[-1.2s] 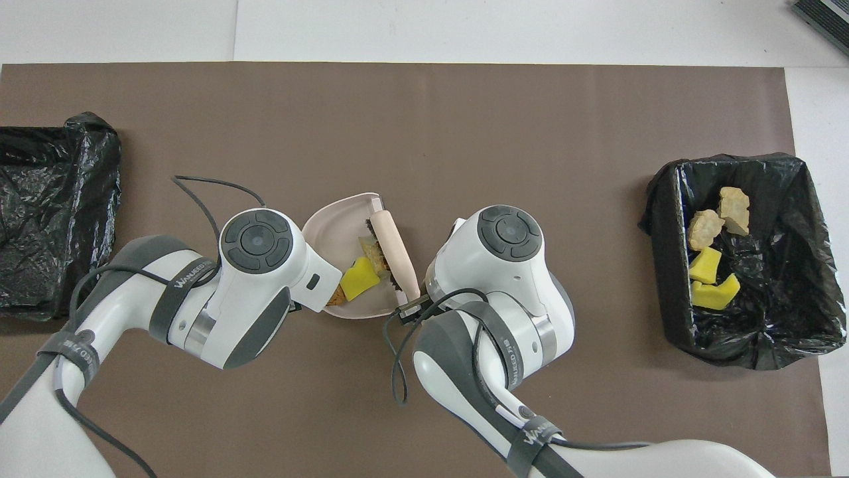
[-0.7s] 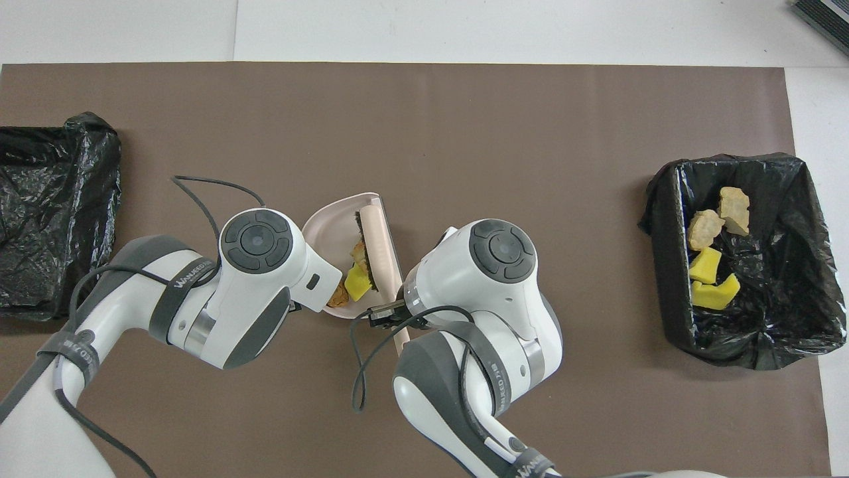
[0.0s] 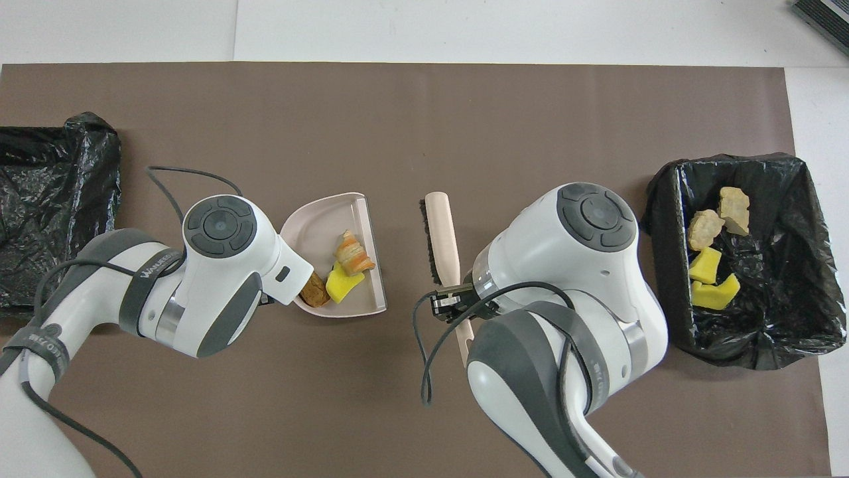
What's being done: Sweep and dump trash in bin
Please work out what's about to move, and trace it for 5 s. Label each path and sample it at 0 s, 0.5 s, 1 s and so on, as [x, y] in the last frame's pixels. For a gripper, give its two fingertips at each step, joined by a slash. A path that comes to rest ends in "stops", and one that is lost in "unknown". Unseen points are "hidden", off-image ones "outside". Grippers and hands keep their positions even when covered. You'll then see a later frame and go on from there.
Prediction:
pink dustpan: [321, 258] [246, 245] [100, 224] [12, 217] [2, 219] [0, 212] hidden hidden [142, 162] [271, 167] [341, 172]
beige hand brush: [448, 272] [432, 321] [385, 374] [369, 383] stops
striped croissant piece: [353, 254] [283, 241] [135, 223] [40, 214] hidden hidden [46, 182] [46, 182] hidden hidden [46, 182]
yellow sponge piece: [344, 281] [268, 272] [120, 260] [24, 254] hidden [10, 252] [23, 277] stops
brown nugget: [313, 289] [232, 271] [137, 263] hidden hidden hidden [10, 235] [8, 235] [8, 235] hidden [8, 235]
robot's left gripper: [268, 275]/[266, 259] [193, 254]/[192, 236] [30, 249]/[28, 228] outside outside outside outside outside [60, 186]/[53, 166] [237, 209]/[223, 197] [322, 217]/[305, 212]
robot's right gripper: [465, 314]/[450, 315] [451, 355]/[435, 356] [386, 414]/[372, 415] [382, 413]/[363, 414] [416, 389]/[362, 390] [496, 331]/[436, 341] [604, 271]/[542, 288] [682, 248]/[619, 264] [768, 228]/[699, 233] [827, 241]/[755, 237] [820, 253]/[744, 252]

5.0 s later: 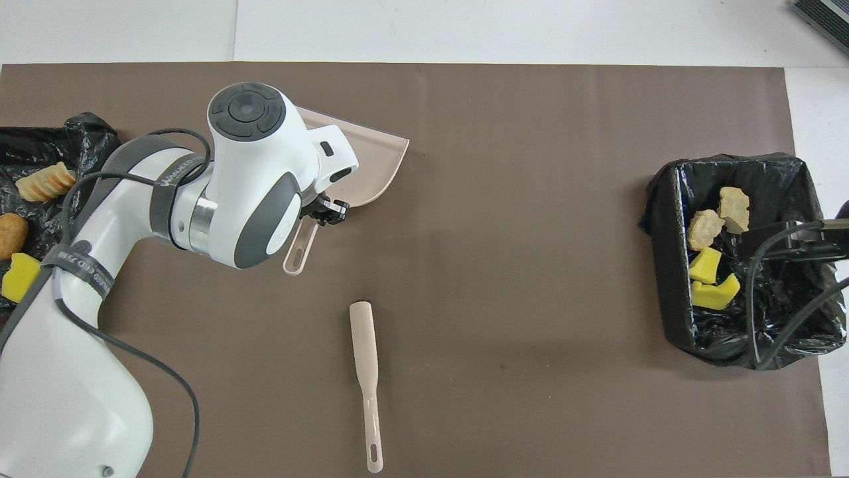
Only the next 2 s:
pink dustpan: [344, 173] [374, 174] stops
robot's left gripper: [324, 217]/[307, 212] [380, 212]/[363, 212] [390, 205]/[353, 208] [310, 174]/[254, 175] [154, 226]/[85, 217]

